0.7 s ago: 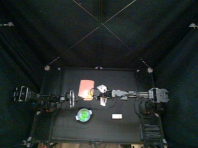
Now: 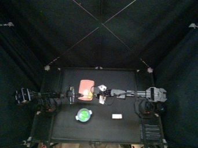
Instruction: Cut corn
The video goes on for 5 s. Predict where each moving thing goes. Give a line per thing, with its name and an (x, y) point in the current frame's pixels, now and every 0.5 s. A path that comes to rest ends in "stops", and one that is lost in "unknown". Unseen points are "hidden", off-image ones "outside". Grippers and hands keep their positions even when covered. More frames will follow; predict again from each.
robot's left gripper: (81, 94) (85, 91) (84, 92) stops

